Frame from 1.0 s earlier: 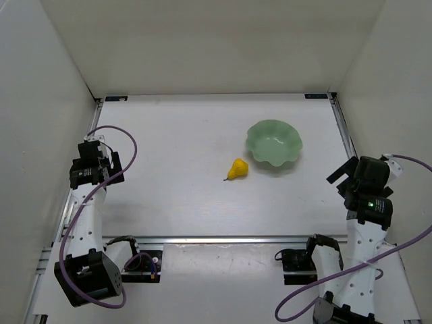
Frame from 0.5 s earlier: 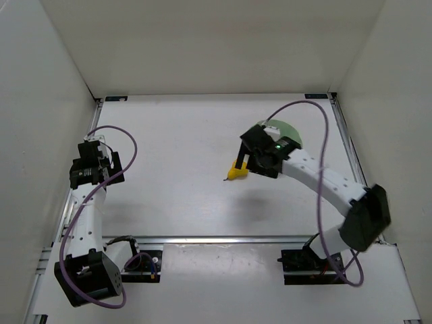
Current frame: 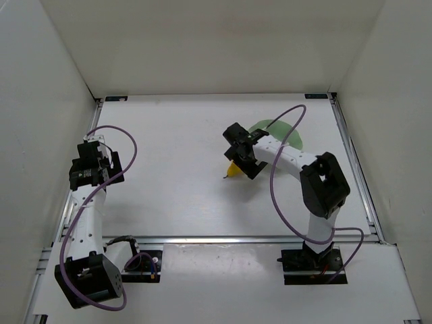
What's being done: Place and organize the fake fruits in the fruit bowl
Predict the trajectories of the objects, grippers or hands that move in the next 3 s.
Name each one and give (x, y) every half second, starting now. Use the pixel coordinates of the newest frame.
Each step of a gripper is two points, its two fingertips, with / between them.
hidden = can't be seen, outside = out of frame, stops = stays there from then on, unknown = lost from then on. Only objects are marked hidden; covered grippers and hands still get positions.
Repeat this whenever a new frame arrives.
yellow pear: (237, 167) (235, 166) (233, 159) (266, 134) (278, 145) (270, 143) (272, 143)
right gripper: (226, 155)/(248, 176) (223, 158)/(242, 176) (224, 156)/(239, 166) (256, 126)/(272, 139) (274, 120)/(293, 133) (345, 148)/(358, 163) (349, 157)/(361, 173)

